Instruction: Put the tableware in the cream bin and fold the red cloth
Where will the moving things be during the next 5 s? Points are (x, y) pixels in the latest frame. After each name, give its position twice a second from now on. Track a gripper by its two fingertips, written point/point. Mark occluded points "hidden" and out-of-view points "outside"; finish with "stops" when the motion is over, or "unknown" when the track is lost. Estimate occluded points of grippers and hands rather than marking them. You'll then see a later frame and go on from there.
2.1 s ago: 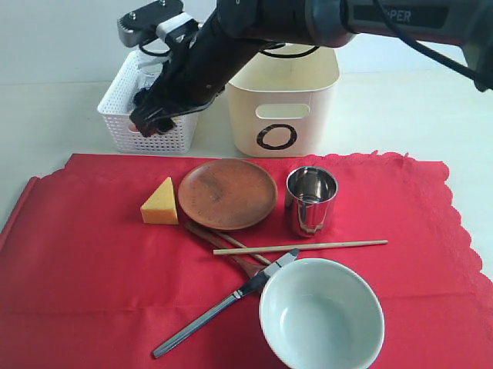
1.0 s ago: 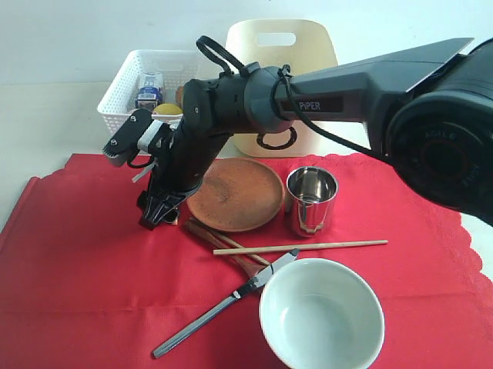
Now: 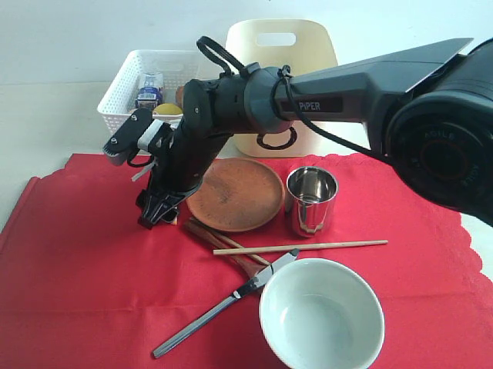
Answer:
yellow cheese wedge: (162, 204) hidden hidden hidden hidden hidden hidden hidden (146, 86) stops
robot's right gripper: (151, 220)/(174, 185) (126, 167)/(154, 132) (108, 101)/(143, 69) (126, 85)/(167, 65) (129, 79)/(171, 61) (134, 83)/(178, 71) (125, 67)/(171, 59) (139, 40)/(205, 52) (90, 64)/(157, 46) (113, 72)/(170, 32) (186, 130)/(227, 79)

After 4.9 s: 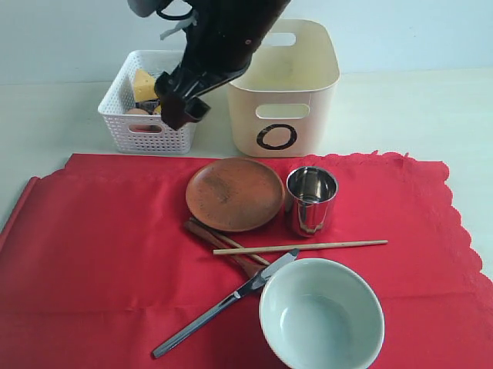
shiny steel cup: (311, 201) (311, 201) (311, 201) (311, 201) (311, 201) (310, 193) (310, 181) (256, 128) (244, 23) (261, 32) (272, 66)
robot's right gripper: (169, 121)/(212, 71) (251, 136)/(295, 98) (279, 198)/(318, 157) (286, 233)/(323, 192) (290, 229)/(320, 195) (293, 225)/(318, 198) (279, 205)/(311, 182) (214, 137)/(254, 131) (206, 21)/(250, 16) (226, 44)/(264, 29) (242, 72)/(279, 61)

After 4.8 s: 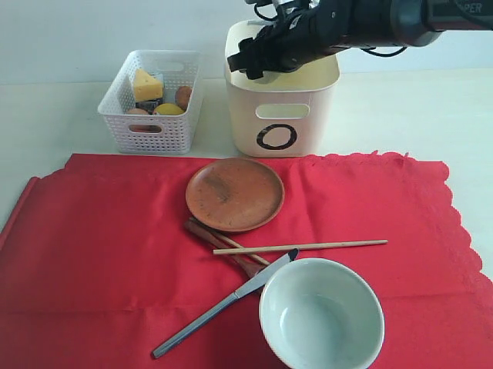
shiny steel cup: (272, 62) (272, 71) (272, 71) (267, 81) (260, 80) stops
white ceramic bowl: (321, 314) (321, 314) (321, 314) (321, 314) (321, 314) (321, 314) (321, 314) (321, 314) (329, 305) (317, 262) (256, 184)
robot's right gripper: (241, 66)/(278, 55) (242, 74)/(279, 63) (242, 74)/(279, 64) (239, 75)/(282, 63) (239, 45)/(286, 32) (280, 100)/(314, 66) (312, 222)/(320, 177) (313, 261)/(317, 213) (326, 272)/(326, 266) (317, 236)/(317, 234) (276, 167)/(277, 165)

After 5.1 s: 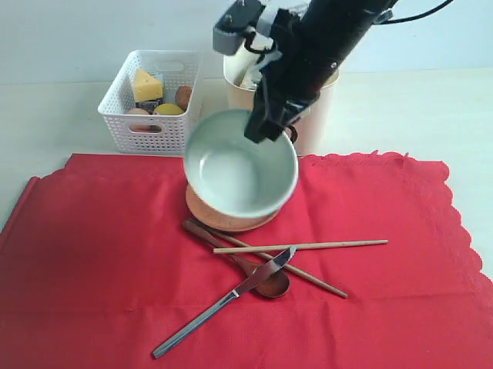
shiny steel cup: (257, 78) hidden (257, 78) (257, 78) (257, 78) (257, 78) (257, 78) (257, 78) (258, 78) (268, 77) (267, 78)
white ceramic bowl: (240, 164) (234, 70) (258, 51) (273, 106) stops
robot's right gripper: (253, 140)/(254, 138) outside (282, 39)/(287, 38) (267, 44)/(300, 39) (267, 34)/(301, 27) (271, 31)/(306, 22) (280, 85)/(312, 74) (280, 153)/(310, 144) (250, 178)/(276, 172) (254, 182)/(276, 177) (258, 191)/(279, 183)

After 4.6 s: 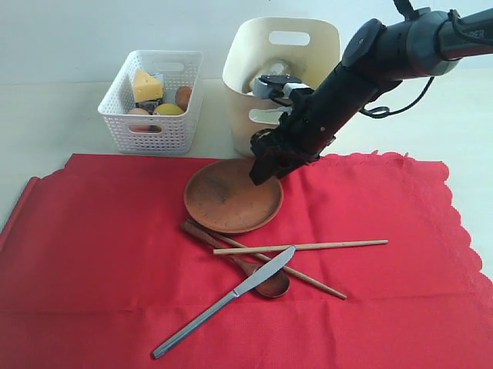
brown wooden plate: (233, 196) (233, 196) (233, 197) (233, 197) (225, 197) (223, 201) (217, 184) (228, 109) (276, 32) (276, 59) (278, 96)
dark wooden spoon: (240, 261) (240, 261) (240, 261) (240, 261) (237, 262) (233, 269) (228, 278) stops
light wooden chopstick: (267, 259) (267, 259) (267, 260) (267, 260) (264, 263) (261, 269) (259, 276) stops
robot's right gripper: (255, 186)/(277, 179) (258, 191)/(280, 182) (258, 126)/(289, 118) (268, 177)/(302, 170) (247, 207)/(279, 198) (259, 197)/(265, 196) (255, 153)/(258, 152) (243, 69)/(246, 69) (321, 16)/(324, 16) (307, 34)/(315, 36) (293, 41)/(319, 46)

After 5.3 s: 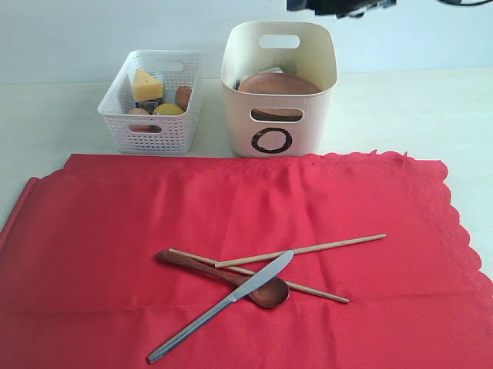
steel table knife: (222, 305) (222, 305) (222, 305) (222, 305) (222, 305) (226, 311) (228, 311) (215, 279) (206, 202) (250, 55) (281, 21)
dark wooden spoon: (228, 278) (228, 278) (228, 278) (228, 278) (228, 278) (228, 278) (232, 273) (234, 271) stops
robot's right gripper: (287, 4)/(316, 9) (287, 11)/(312, 1) (205, 162)/(208, 128) (213, 292)/(210, 252) (222, 316)/(219, 277) (218, 349)/(212, 307) (211, 332)/(208, 315) (209, 323)/(207, 312) (166, 198)/(169, 188) (244, 2)/outside outside

